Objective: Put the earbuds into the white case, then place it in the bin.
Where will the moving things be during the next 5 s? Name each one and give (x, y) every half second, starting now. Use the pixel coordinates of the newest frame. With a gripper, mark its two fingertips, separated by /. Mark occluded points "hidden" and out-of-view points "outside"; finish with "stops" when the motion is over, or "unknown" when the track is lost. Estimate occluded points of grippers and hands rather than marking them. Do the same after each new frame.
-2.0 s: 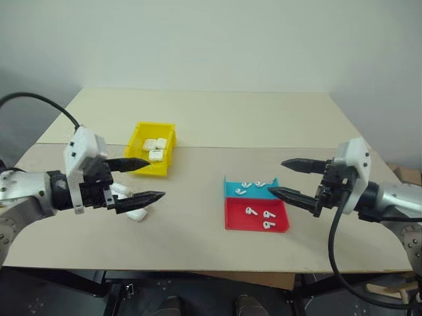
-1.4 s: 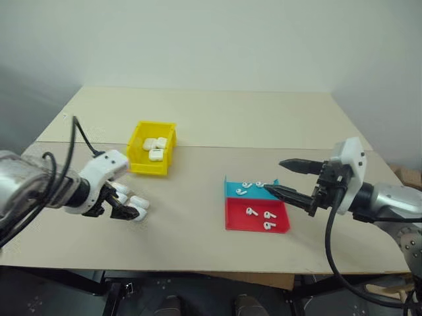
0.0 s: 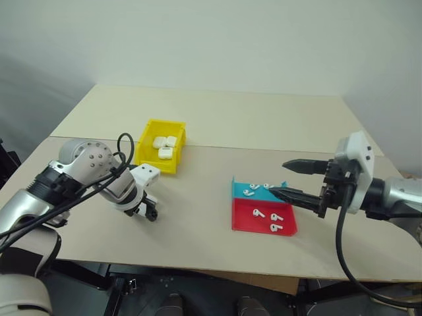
white earbud charging case: (145, 206) (146, 206) (146, 196) (151, 161) (186, 165) (194, 177) (196, 182) (196, 182) (198, 168) (210, 163) (210, 164)
white earbud: (258, 213) (256, 213) (256, 213) (257, 213) (255, 213) (255, 213) (255, 213) (255, 213) (253, 151) (224, 140) (216, 151)
left gripper: (137, 207)/(154, 219) (139, 206)/(152, 217) (139, 197)/(152, 208) (143, 161)/(165, 174) (184, 159)/(200, 187) (192, 169)/(206, 201) (194, 173)/(209, 207) (194, 173)/(209, 207) (195, 162)/(210, 192) (207, 158)/(220, 187) (208, 159)/(221, 188)
right gripper: (282, 165)/(268, 190) (282, 166)/(269, 190) (282, 166)/(269, 191) (274, 172)/(263, 196) (253, 200)/(250, 217) (254, 205)/(252, 218) (254, 208)/(253, 217) (253, 210)/(253, 215) (251, 149)/(248, 153) (223, 136)/(217, 143) (216, 144)/(210, 153)

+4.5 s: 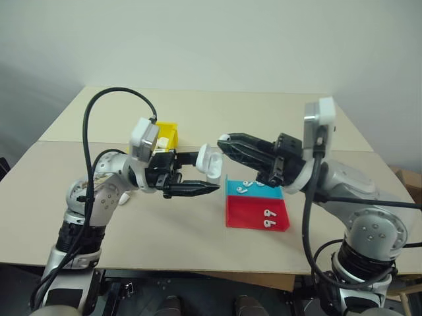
white earbud charging case: (210, 163) (210, 164) (210, 165) (200, 161) (187, 158) (184, 159) (183, 158) (183, 154) (188, 148) (206, 139) (209, 142)
white earbud: (224, 140) (216, 151) (216, 159) (205, 154) (192, 152) (189, 153) (188, 152) (188, 148) (194, 142) (211, 133) (213, 136)
white earbud: (242, 190) (242, 190) (242, 190) (241, 190) (239, 190) (239, 190) (239, 184) (239, 172) (236, 152) (221, 128) (214, 140)
left gripper: (207, 158)/(220, 187) (208, 159)/(221, 188) (208, 160)/(220, 189) (198, 156)/(212, 183) (185, 154)/(199, 180) (182, 155)/(197, 181) (181, 154)/(197, 180) (180, 151)/(197, 177) (186, 145)/(202, 170) (204, 137)/(219, 160) (207, 140)/(221, 163)
right gripper: (223, 136)/(217, 143) (216, 144)/(210, 153) (216, 148)/(209, 163) (233, 148)/(228, 163) (240, 167)/(243, 181) (236, 182)/(240, 192) (235, 181)/(238, 187) (237, 169)/(238, 176) (235, 149)/(233, 156) (223, 122)/(217, 128) (215, 133)/(210, 140)

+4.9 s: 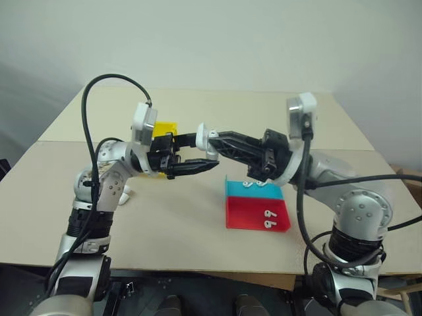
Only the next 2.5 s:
white earbud charging case: (208, 141) (214, 145) (220, 149) (225, 151) (216, 151) (147, 117)
white earbud: (212, 135) (218, 139) (223, 143) (229, 147) hidden hidden
white earbud: (213, 139) (218, 146) (224, 154) (231, 157) hidden hidden
left gripper: (206, 139)/(220, 162) (212, 142)/(225, 165) (218, 145)/(229, 168) (224, 147)/(235, 169) (213, 145)/(223, 167) (140, 120)/(158, 123)
right gripper: (214, 133)/(208, 140) (218, 133)/(214, 138) (223, 133)/(220, 136) (206, 138)/(204, 142) (227, 145)/(226, 149) (242, 159)/(240, 162)

